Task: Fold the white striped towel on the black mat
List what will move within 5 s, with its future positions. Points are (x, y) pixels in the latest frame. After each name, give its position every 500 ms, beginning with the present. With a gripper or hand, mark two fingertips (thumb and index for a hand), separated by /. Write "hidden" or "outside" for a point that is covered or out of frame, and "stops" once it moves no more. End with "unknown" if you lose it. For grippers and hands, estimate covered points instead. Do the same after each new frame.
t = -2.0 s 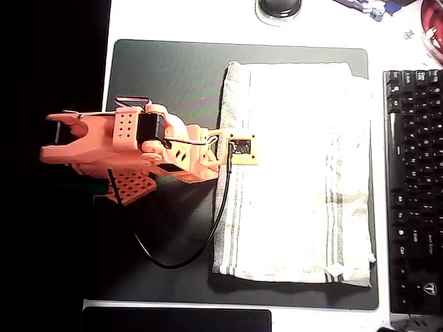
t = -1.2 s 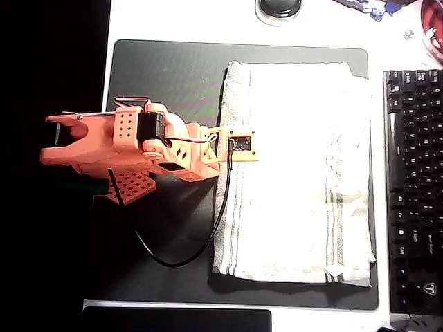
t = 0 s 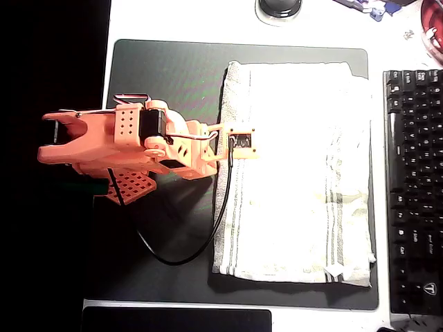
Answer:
orange robot gripper: (215, 172)/(215, 167) (217, 150)/(216, 145) (229, 118)/(227, 113) (260, 75)/(258, 71) (275, 64)/(273, 58) (268, 58)/(264, 51) (258, 57)/(252, 43) (257, 55)/(250, 39) (261, 55)/(254, 38) (268, 58)/(262, 41) (274, 63)/(268, 46)
human hand: outside outside (1, 309)/(10, 289) (8, 286)/(27, 261) (23, 277)/(47, 252) (12, 264)/(35, 236) (3, 260)/(22, 231) (7, 252)/(28, 223) (19, 250)/(42, 220) (30, 252)/(54, 222) (39, 253)/(62, 223)

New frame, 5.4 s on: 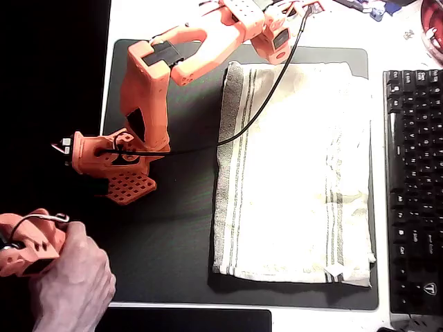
orange robot gripper: (278, 68)/(273, 50) (267, 62)/(261, 45) (266, 63)/(261, 45) (271, 66)/(266, 49) (275, 66)/(270, 49) (283, 78)/(279, 59) (283, 85)/(280, 66) (284, 87)/(281, 73) (283, 85)/(281, 76) (281, 82)/(280, 77) (283, 73)/(282, 70)
human hand: (46, 254)/(69, 224) (29, 243)/(53, 213) (31, 246)/(55, 216) (35, 251)/(59, 221) (50, 250)/(74, 221) (64, 266)/(89, 237) (70, 267)/(94, 238) (72, 272)/(97, 244) (69, 268)/(93, 239) (63, 261)/(88, 232) (54, 261)/(78, 233)

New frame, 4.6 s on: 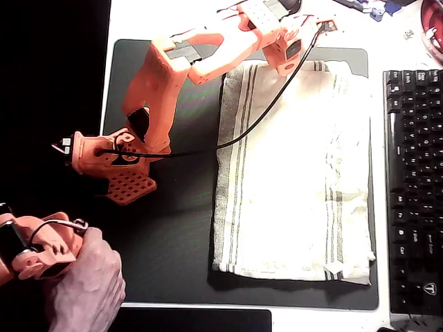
white striped towel: (293, 172) (293, 166) (293, 165) (295, 170) (296, 193) (295, 211) (292, 218) stops
orange robot gripper: (281, 81)/(280, 77) (283, 71)/(282, 68) (285, 77)/(284, 73) (287, 103)/(287, 99) (288, 147)/(288, 143) (279, 201)/(281, 197) (262, 251)/(266, 246) (253, 256)/(260, 243) (252, 209)/(257, 198) (239, 194)/(243, 185) (227, 179)/(229, 172)
human hand: (62, 259)/(87, 230) (50, 265)/(75, 236) (41, 275)/(67, 248) outside outside outside outside outside outside outside outside

